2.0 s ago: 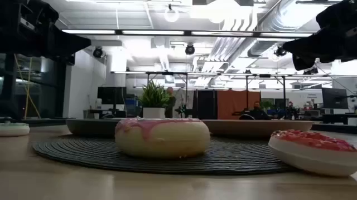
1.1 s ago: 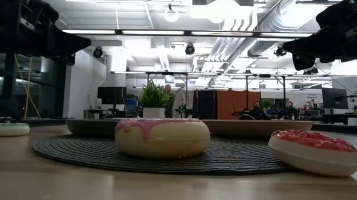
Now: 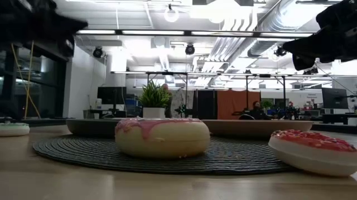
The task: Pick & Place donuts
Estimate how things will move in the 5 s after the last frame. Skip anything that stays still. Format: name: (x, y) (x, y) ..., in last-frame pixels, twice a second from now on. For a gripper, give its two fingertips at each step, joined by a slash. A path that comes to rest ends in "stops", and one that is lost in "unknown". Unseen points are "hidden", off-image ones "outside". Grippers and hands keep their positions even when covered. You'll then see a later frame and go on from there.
robot's left gripper: (88, 23)/(88, 23) outside outside (94, 17)/(94, 12) (67, 40)/(62, 32) (41, 63)/(34, 52) (22, 96)/(20, 86) (27, 104)/(34, 96) (27, 117)/(24, 111) (23, 125)/(16, 119) (18, 127)/(11, 121)

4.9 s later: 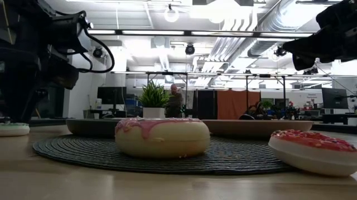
green frosted donut: (9, 129) (9, 129) (9, 129) (10, 129) (10, 128) (14, 127) (51, 116) (88, 105) (92, 112) (89, 121) hidden
robot's left gripper: (20, 127)/(13, 121) (19, 127)/(12, 122) (18, 127)/(10, 121) (13, 133)/(4, 129) (12, 133)/(6, 130) (16, 128)/(14, 126) (62, 97)/(61, 95) (94, 100)/(93, 98) (95, 118)/(94, 118) (91, 119)/(88, 117) (99, 109)/(95, 107)

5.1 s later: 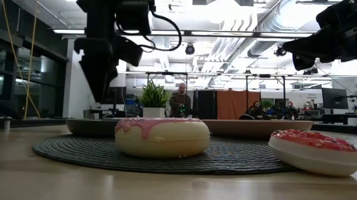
dark frosted donut: hidden hidden hidden hidden hidden hidden hidden hidden (104, 87) (110, 76) (108, 62)
robot's left gripper: (103, 103)/(100, 102) (107, 94)/(111, 93) (94, 97)/(102, 95) (78, 112)/(86, 112) (78, 117)/(86, 117) (75, 123)/(84, 124) (77, 124)/(83, 124) (81, 123)/(83, 123) (95, 100)/(96, 99) (107, 79)/(108, 78) (108, 67)/(108, 66)

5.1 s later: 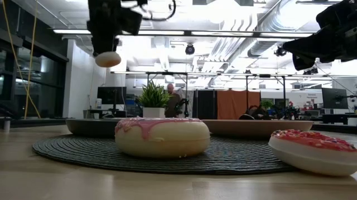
dark frosted donut: (108, 59) (114, 50) (110, 81) (106, 113) (105, 122) hidden hidden hidden hidden hidden hidden
robot's left gripper: (108, 65)/(108, 63) (115, 58)/(116, 56) (105, 109)/(106, 109) (102, 122)/(104, 122) (97, 122)/(101, 122) (96, 116)/(101, 117) (146, 74)/(154, 70) (182, 47)/(190, 39) (216, 45)/(224, 32) (249, 65)/(257, 53) (260, 76)/(269, 65)

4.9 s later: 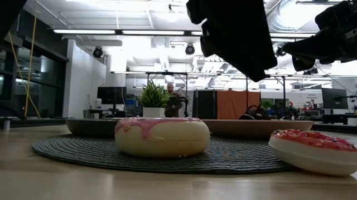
red frosted donut with sprinkles: (314, 153) (314, 153) (314, 153) (312, 154) (308, 150) (303, 145) (280, 126) (246, 99) (211, 72) (182, 57) (154, 81)
robot's left gripper: (259, 77)/(266, 66) (273, 106)/(292, 97) (276, 120)/(303, 112) (274, 140)/(302, 142) (273, 140)/(295, 142) (277, 142)/(289, 142) (283, 123)/(291, 121) (264, 64)/(269, 59) (204, 73)/(207, 71) (178, 58)/(180, 57) (140, 73)/(142, 72)

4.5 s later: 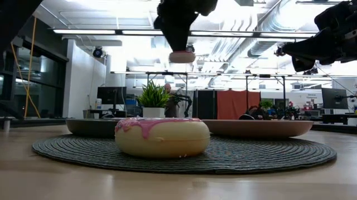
red frosted donut with sprinkles: (182, 57) (154, 81) (126, 104) (124, 123) (124, 124) (127, 116) (130, 107) (133, 99) (122, 99) (120, 101) (116, 102)
robot's left gripper: (178, 58)/(180, 57) (140, 73)/(142, 72) (122, 104)/(125, 104) (105, 123)/(109, 123) (102, 125)/(106, 125) (102, 123)/(112, 124) (112, 109)/(122, 108) (125, 99)/(133, 98) (115, 98)/(122, 98) (109, 100)/(120, 100) (111, 101)/(112, 101)

